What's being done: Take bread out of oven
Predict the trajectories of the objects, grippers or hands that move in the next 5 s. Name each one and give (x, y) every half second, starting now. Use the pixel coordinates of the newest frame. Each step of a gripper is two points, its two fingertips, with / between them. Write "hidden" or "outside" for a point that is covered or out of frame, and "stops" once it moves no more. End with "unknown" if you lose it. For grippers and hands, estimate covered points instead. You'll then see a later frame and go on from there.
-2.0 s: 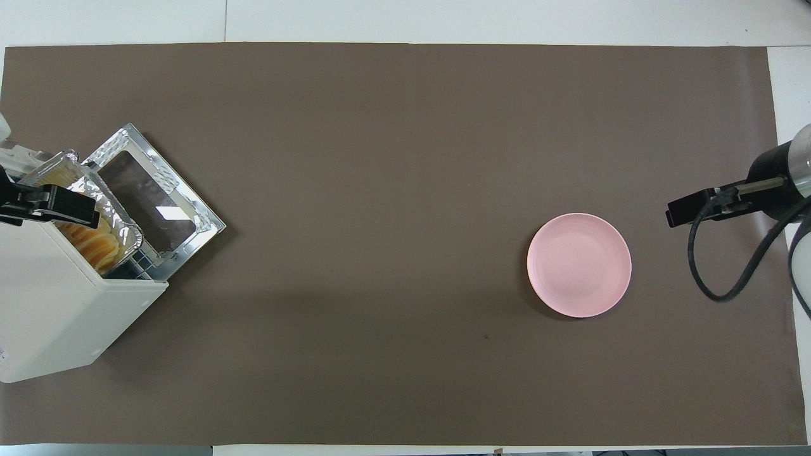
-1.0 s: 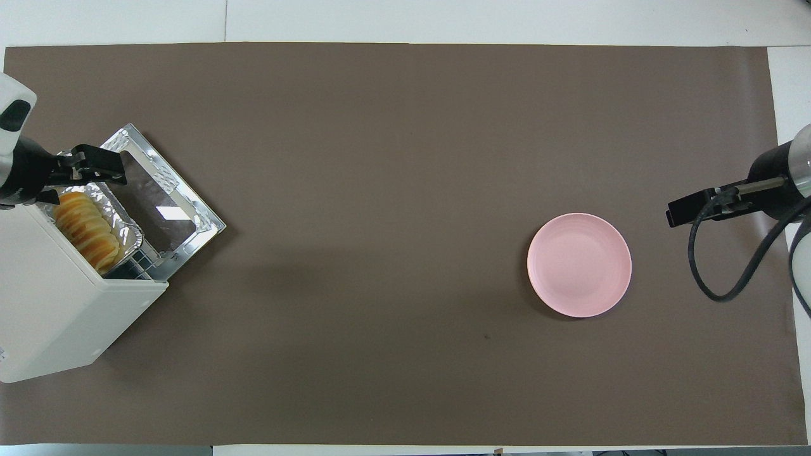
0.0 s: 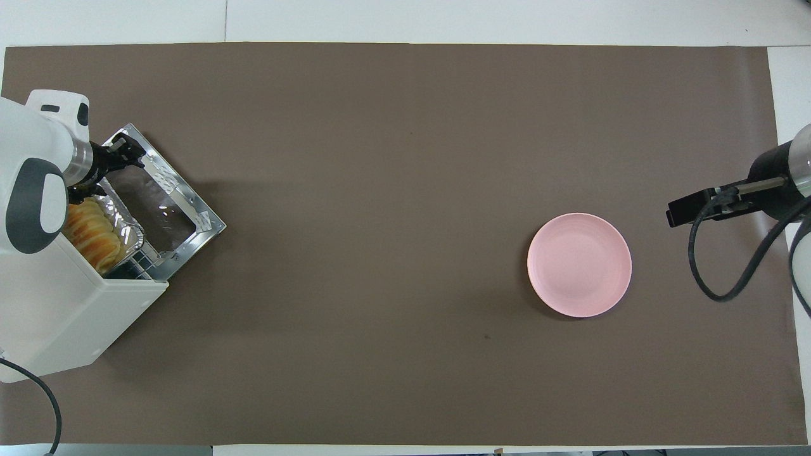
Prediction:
foil tray: (86, 213) (96, 214) (262, 195) (354, 200) (367, 210) stops
golden ridged bread: (87, 229) (96, 227) hidden hidden (362, 219) stops
robot's left gripper: (136, 161)/(99, 189) (128, 184)/(123, 187) (271, 155)/(270, 155) (398, 194)/(397, 194) (399, 196)/(394, 196) (347, 146)/(302, 157) (160, 174)/(91, 180) (88, 229)/(11, 231) (98, 244)/(22, 242) (106, 246)/(32, 245) (105, 246)/(31, 245)
robot's right gripper: (740, 206)/(673, 218) (740, 206)/(673, 218) (750, 206)/(683, 217) (751, 206)/(684, 216) (749, 206)/(681, 217) (747, 206)/(680, 217) (714, 212)/(650, 226) (598, 214)/(538, 226) (484, 217)/(433, 226) (432, 197)/(386, 203) (428, 191)/(387, 196)

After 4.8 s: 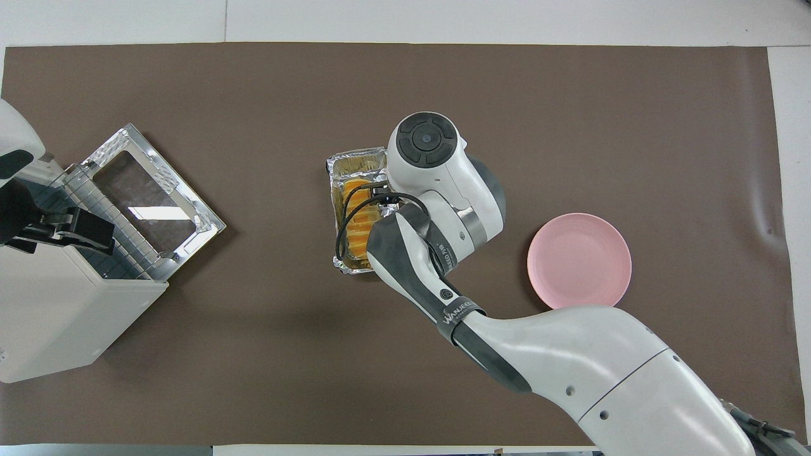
foil tray: (367, 210) (369, 210) (372, 211) (405, 190) (488, 148) (533, 141) (545, 139) stops
golden ridged bread: (362, 219) (363, 218) (365, 219) (399, 200) (480, 158) (521, 151) (532, 149) (532, 148) (532, 148) (532, 148) (543, 149)
robot's right gripper: (432, 195)/(388, 201) (415, 192)/(394, 194) (404, 195)/(403, 195) (424, 180)/(423, 180) (523, 134)/(522, 134) (571, 126)/(570, 126) (569, 120)/(566, 121) (578, 121)/(548, 130) (554, 122)/(527, 132) (544, 130)/(524, 137) (547, 135)/(541, 137)

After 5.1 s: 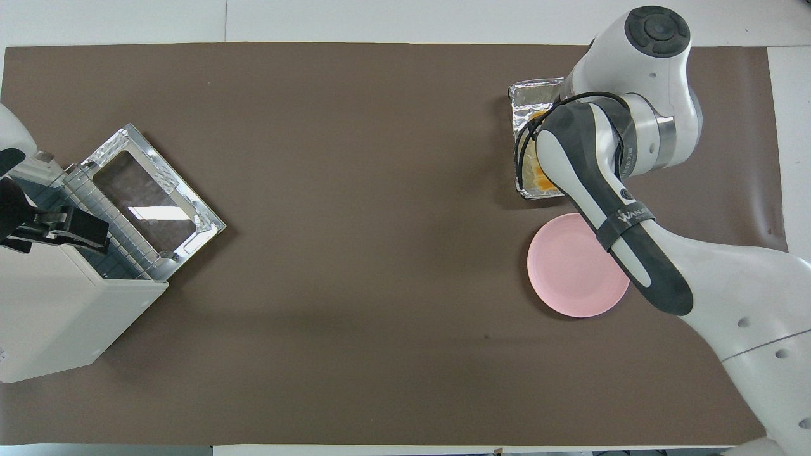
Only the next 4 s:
golden ridged bread: (546, 149) (565, 198) (574, 253) (570, 266) stops
robot's right gripper: (551, 137)/(547, 138) (568, 179)/(563, 180) (575, 239)/(571, 240) (572, 250)/(568, 252) (589, 249)/(560, 259) (654, 215)/(602, 231) (710, 225)/(651, 243) (780, 196)/(712, 211) (751, 203)/(687, 216)

